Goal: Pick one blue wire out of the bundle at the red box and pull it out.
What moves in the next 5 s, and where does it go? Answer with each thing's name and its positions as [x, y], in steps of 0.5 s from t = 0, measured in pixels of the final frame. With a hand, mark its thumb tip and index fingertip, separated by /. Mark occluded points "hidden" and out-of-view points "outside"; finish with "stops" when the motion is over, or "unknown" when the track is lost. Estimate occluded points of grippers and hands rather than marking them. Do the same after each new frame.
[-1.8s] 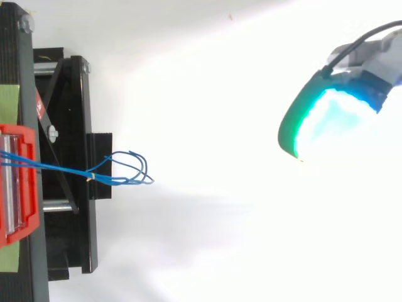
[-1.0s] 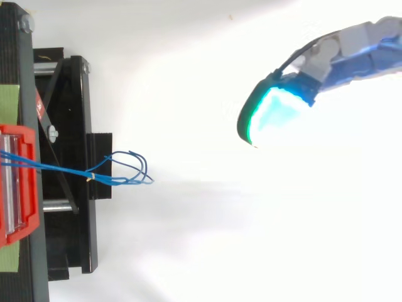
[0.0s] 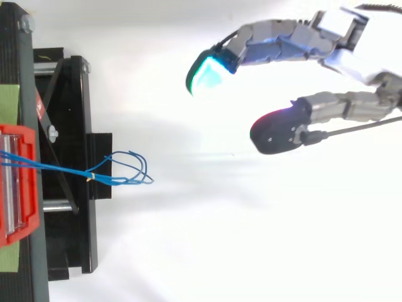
robot hand: [251, 125]/[200, 94] [176, 160]/[142, 133] [134, 183]/[103, 157] [114, 211]/[85, 184] [107, 219]/[80, 192] [104, 213]/[81, 186] [102, 208]/[85, 181] [101, 202]/[88, 175] [99, 198]/[90, 174] [97, 194]/[91, 175] [95, 192]/[91, 172]

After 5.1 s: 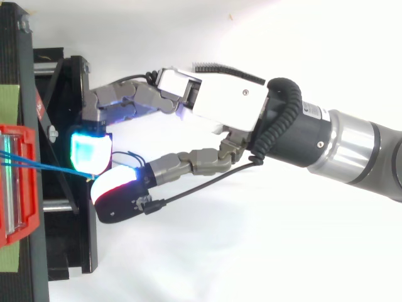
bundle of blue wires: [80, 173] [80, 172] [79, 168] [80, 172] [82, 178] [87, 182] [92, 182] [96, 183] [102, 181] stops
robot hand: [94, 192]/[91, 171] [93, 188]/[92, 167] [88, 181]/[89, 172] [84, 184]/[86, 176] [84, 190]/[86, 183] [87, 193]/[90, 189] [96, 192]/[100, 191] [106, 194]/[113, 195] [112, 192]/[120, 194] stops

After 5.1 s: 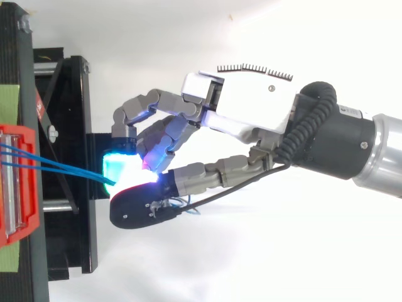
bundle of blue wires: [102, 179] [102, 176] [102, 176] [103, 176] [106, 176] [109, 176] [110, 175] [110, 174] [109, 177] stops
robot hand: [113, 192]/[121, 193] [113, 180]/[121, 190] [113, 177]/[123, 188] [111, 179]/[122, 188] [111, 179]/[121, 186] [110, 179]/[120, 185] [111, 179]/[121, 182] [111, 178]/[121, 182] [113, 181]/[120, 185] [114, 183]/[119, 188] [115, 183]/[119, 189]

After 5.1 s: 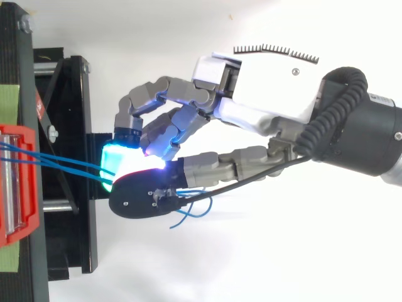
robot hand: [115, 182]/[119, 188] [112, 181]/[119, 185] [118, 199]/[120, 187] [120, 200]/[121, 188] [123, 201]/[121, 189] [125, 203]/[122, 191] [129, 207]/[121, 193] [123, 197]/[122, 192] [120, 192]/[122, 191] stops

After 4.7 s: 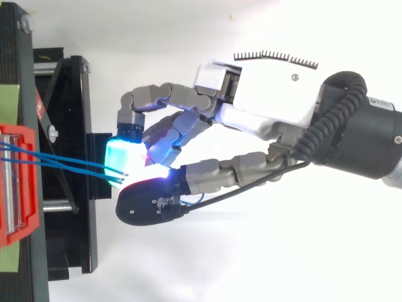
bundle of blue wires: [106, 175] [106, 175] [105, 175] [105, 175] [106, 174] [106, 177] [106, 179] [106, 181] stops

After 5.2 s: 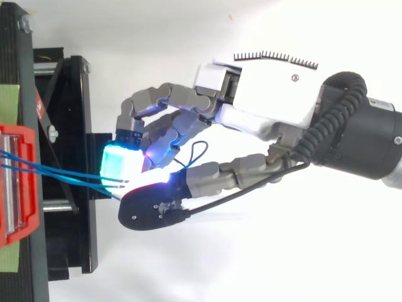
robot hand: [123, 194]/[119, 190] [123, 194]/[119, 190] [121, 191]/[122, 186] [121, 198]/[124, 195] [121, 199]/[124, 196] [117, 196]/[126, 196] [119, 198]/[127, 196] [121, 200]/[128, 197] [122, 201]/[128, 197] [123, 204]/[127, 197] [125, 214]/[127, 197]

